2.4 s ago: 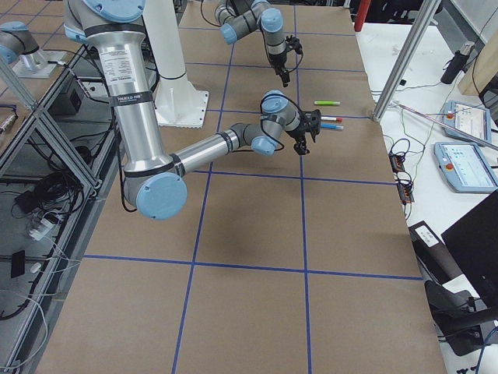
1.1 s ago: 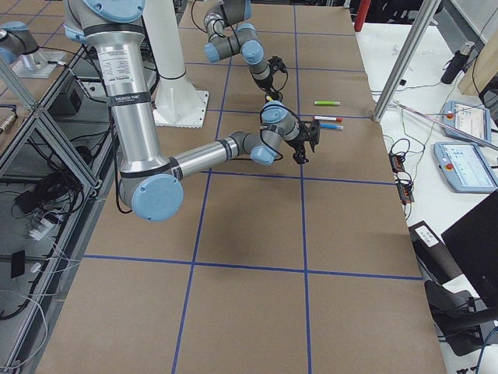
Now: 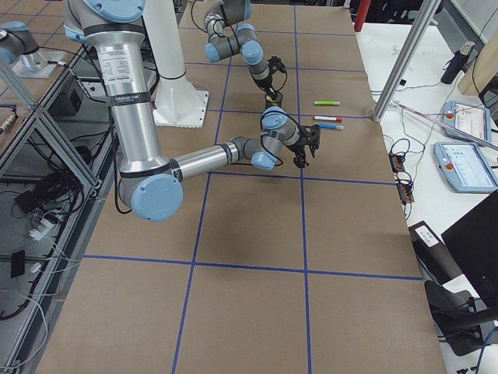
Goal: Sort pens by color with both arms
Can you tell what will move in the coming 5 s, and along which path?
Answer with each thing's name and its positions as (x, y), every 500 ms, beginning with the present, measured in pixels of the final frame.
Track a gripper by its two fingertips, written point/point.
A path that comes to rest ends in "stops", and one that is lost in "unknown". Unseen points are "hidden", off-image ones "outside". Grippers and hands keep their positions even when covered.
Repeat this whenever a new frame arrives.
yellow marker pen: (273, 104) (273, 104) (273, 104) (274, 104) (276, 93) (289, 84) (311, 83) (332, 82) (342, 84) (338, 91) (335, 98)
robot's left gripper: (270, 92)/(275, 99) (268, 93)/(274, 99) (267, 94)/(272, 100) (268, 96)/(270, 98) (268, 88)/(269, 90) (286, 65)/(288, 67) (320, 67)/(322, 68) (336, 73)/(338, 73) (334, 78)/(335, 78) (330, 81)/(332, 81) (327, 79)/(333, 81)
robot's right gripper: (309, 145)/(307, 164) (309, 145)/(307, 165) (310, 147)/(308, 166) (310, 147)/(308, 167) (310, 147)/(308, 166) (310, 145)/(309, 165) (306, 138)/(303, 158) (302, 136)/(299, 156) stops

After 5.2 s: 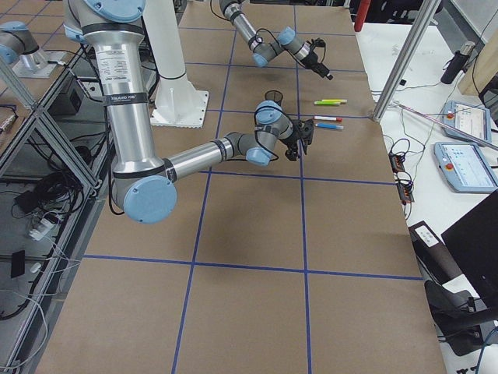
robot's left gripper: (325, 76)/(332, 79) (318, 66)/(322, 70) (309, 45)/(309, 53) (304, 14)/(301, 21) (294, 1)/(291, 7) outside/(281, 5) outside/(275, 4) outside/(273, 5) outside/(274, 2) stops
robot's right gripper: (302, 137)/(299, 157) (305, 137)/(302, 157) (313, 154)/(312, 175) (319, 183)/(322, 206) (312, 207)/(318, 232) (302, 214)/(308, 240) (298, 216)/(304, 242) (297, 214)/(303, 239) (291, 219)/(297, 244) (286, 221)/(292, 246) (285, 225)/(291, 250)

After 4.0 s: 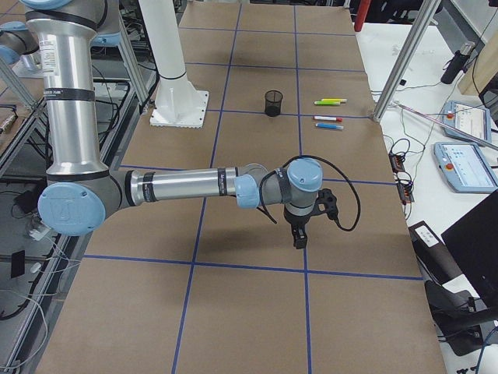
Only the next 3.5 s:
robot's right gripper: (290, 219)/(297, 244) (286, 221)/(292, 246) (284, 226)/(290, 251) (280, 228)/(285, 254) (283, 228)/(288, 253) stops

